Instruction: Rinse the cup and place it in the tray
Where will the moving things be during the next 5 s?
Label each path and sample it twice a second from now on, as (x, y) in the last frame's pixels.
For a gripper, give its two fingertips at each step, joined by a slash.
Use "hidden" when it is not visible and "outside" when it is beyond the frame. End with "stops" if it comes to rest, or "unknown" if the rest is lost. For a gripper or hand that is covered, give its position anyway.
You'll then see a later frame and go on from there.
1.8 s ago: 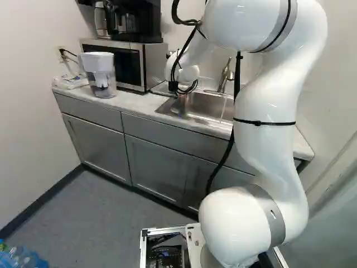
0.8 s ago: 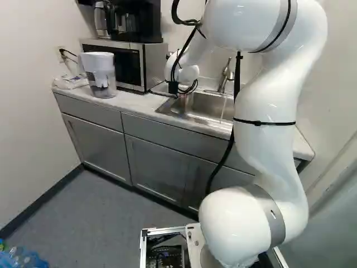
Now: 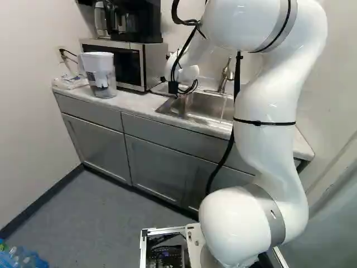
robot gripper: (162, 75)/(187, 78) (162, 74)/(188, 76) (163, 70)/(188, 72) (163, 64)/(189, 67) (165, 60)/(191, 63) (167, 57)/(193, 60) (170, 55)/(196, 58) (177, 55)/(203, 58) (185, 53)/(211, 56) (193, 48)/(218, 51) (197, 48)/(223, 52)

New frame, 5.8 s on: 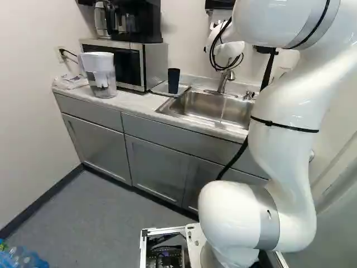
robot gripper: (205, 49)/(230, 53) (205, 50)/(230, 54) (205, 52)/(231, 56) (206, 54)/(232, 58) (206, 57)/(233, 61) (206, 59)/(233, 63) (208, 60)/(235, 64) (213, 62)/(240, 67) (216, 67)/(245, 71) (217, 73)/(248, 78) (219, 80)/(250, 85)

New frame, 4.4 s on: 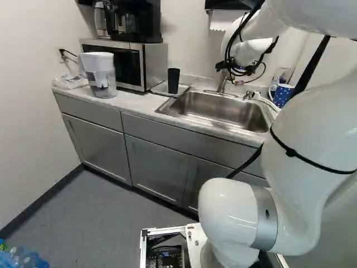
black cup: (173, 81) (173, 81) (173, 81) (173, 81) (173, 81) (175, 81) (178, 80) (181, 80) (185, 79) (190, 77) (194, 76)
robot gripper: (217, 71)/(247, 76) (219, 78)/(249, 84) (221, 85)/(252, 90) (220, 89)/(252, 94) stops

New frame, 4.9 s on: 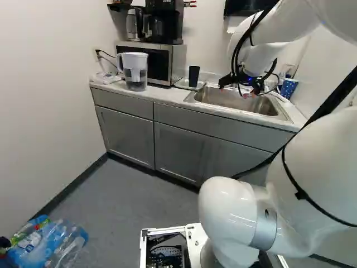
black cup: (194, 76) (198, 75) (201, 74) stops
robot gripper: (221, 90)/(253, 95) (221, 90)/(253, 95) (221, 90)/(253, 95) (221, 90)/(252, 95) (219, 92)/(249, 98) (214, 96)/(243, 101) (206, 102)/(235, 106) (197, 108)/(227, 112) (189, 114)/(221, 119) (184, 118)/(217, 124) (182, 121)/(215, 127)

